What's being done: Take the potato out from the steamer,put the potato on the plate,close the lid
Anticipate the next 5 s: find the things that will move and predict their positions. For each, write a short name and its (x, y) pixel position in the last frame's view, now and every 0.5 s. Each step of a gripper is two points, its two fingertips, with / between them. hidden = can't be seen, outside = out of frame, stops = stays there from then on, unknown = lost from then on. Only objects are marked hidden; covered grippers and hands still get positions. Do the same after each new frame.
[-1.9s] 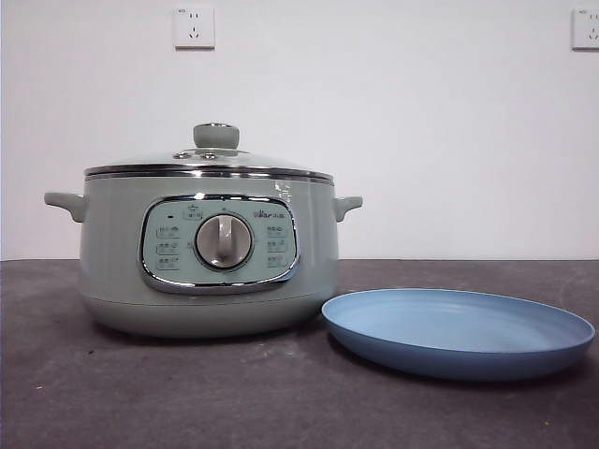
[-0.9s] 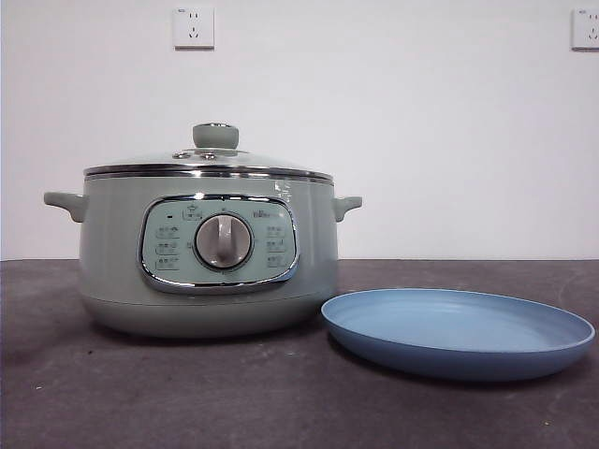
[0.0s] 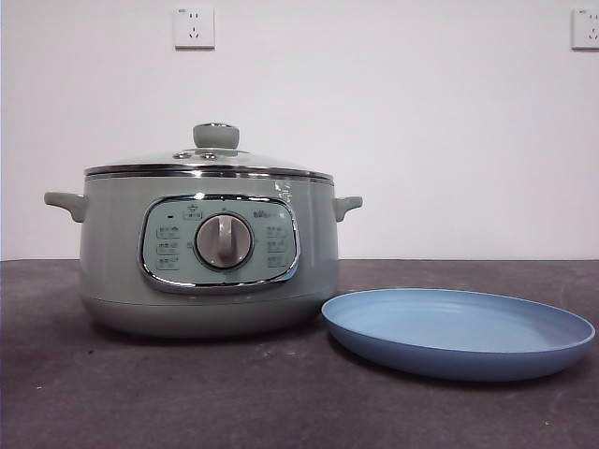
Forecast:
glass steamer lid: (209, 158) (209, 158) (209, 158) (209, 158) (209, 158) (209, 158) (209, 158) (209, 158) (177, 81) (77, 5) hidden
left gripper: outside outside outside (112, 19)/(154, 0) (166, 79)/(217, 58) (193, 136)/(247, 121) (205, 146)/(240, 138) (207, 145)/(237, 139) (173, 57)/(206, 47) outside outside
right gripper: outside outside outside outside outside outside outside outside (487, 0)/(553, 21) (337, 0)/(417, 50) (224, 59)/(308, 106)

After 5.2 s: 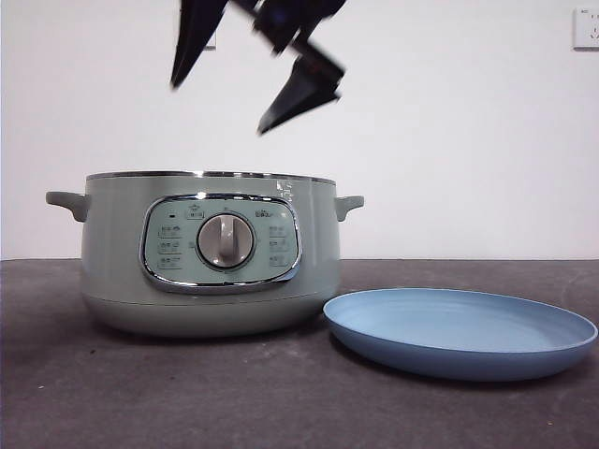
glass steamer lid: hidden hidden hidden hidden hidden hidden hidden hidden hidden (139, 34) (185, 101)
orange-brown potato: hidden hidden hidden (269, 107) (391, 32) (447, 134) (457, 272) (449, 306) stops
right gripper: (174, 87)/(260, 132) (171, 204)/(250, 225) (180, 207)/(251, 219) (231, 102)/(296, 114) (349, 31)/(420, 40) (402, 139)/(476, 141) (410, 274)/(484, 277) (403, 309)/(477, 311) (402, 268)/(481, 276) (401, 195)/(489, 213) (448, 8)/(535, 52)

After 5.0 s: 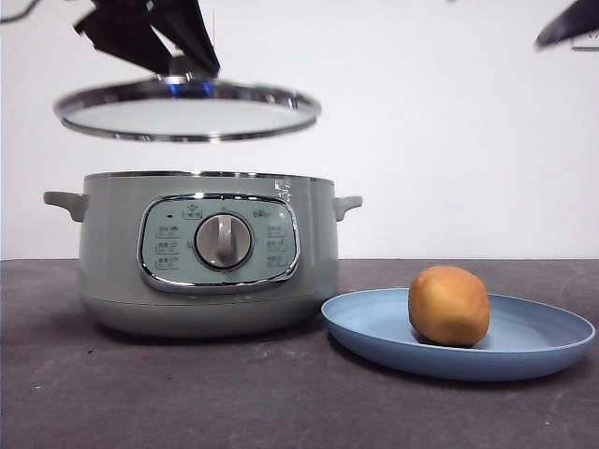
glass steamer lid: (187, 104) (210, 156) stops
left gripper: (184, 80)/(216, 73) (208, 144)/(239, 138) (207, 144)/(239, 138) (187, 117)/(243, 102) outside outside outside outside outside outside outside
right gripper: (450, 0)/(537, 45) outside outside outside (515, 0)/(569, 25) outside outside outside outside outside outside

